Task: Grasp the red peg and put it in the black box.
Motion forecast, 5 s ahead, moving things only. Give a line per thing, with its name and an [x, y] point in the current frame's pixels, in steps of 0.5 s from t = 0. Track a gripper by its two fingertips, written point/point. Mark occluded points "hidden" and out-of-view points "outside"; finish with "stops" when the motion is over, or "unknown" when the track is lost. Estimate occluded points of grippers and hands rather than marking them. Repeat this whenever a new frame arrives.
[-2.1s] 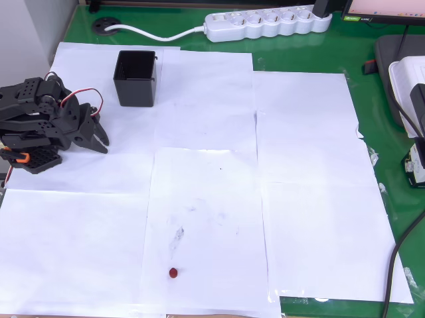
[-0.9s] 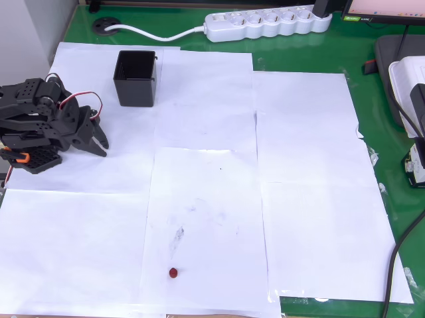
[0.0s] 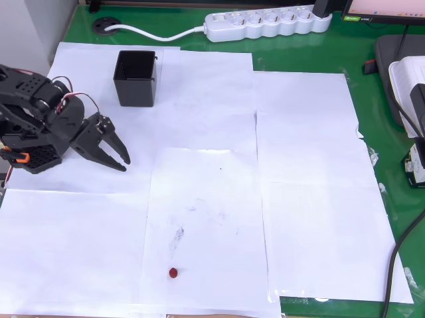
black robot gripper: [126, 170]/[129, 163] [129, 211]/[135, 203] [123, 247]/[129, 240] [116, 265]/[123, 259] [104, 287]/[112, 282] [105, 295]/[116, 289] [111, 293]/[134, 277] [139, 277]/[173, 235] [153, 277]/[183, 233] [158, 278]/[188, 235] [159, 282]/[189, 239]

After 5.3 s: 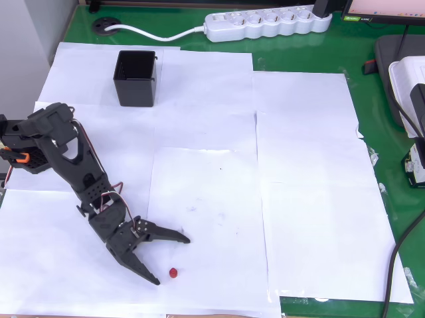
red peg: [173, 273] [173, 273] [173, 273] [173, 273] [173, 273] [173, 273] [172, 273] [186, 227] [198, 148] [173, 119] [148, 89]
black robot gripper: [159, 284]/[190, 242] [160, 289]/[192, 246] [160, 292]/[191, 253] [160, 291]/[186, 263] [161, 289]/[183, 269] [166, 285]/[181, 271] [170, 281]/[178, 272] [185, 234]/[191, 225] [196, 152]/[201, 140] [170, 115]/[173, 101] [144, 77]/[146, 63]

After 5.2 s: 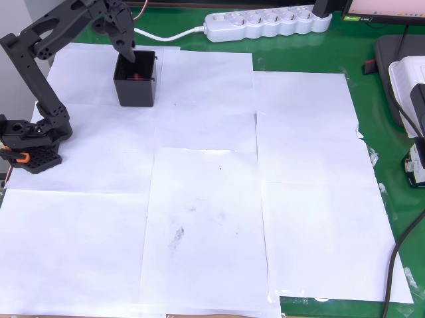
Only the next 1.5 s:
black robot gripper: [133, 62]/[135, 48] [135, 77]/[135, 69] [136, 134]/[138, 127] [105, 155]/[106, 148]

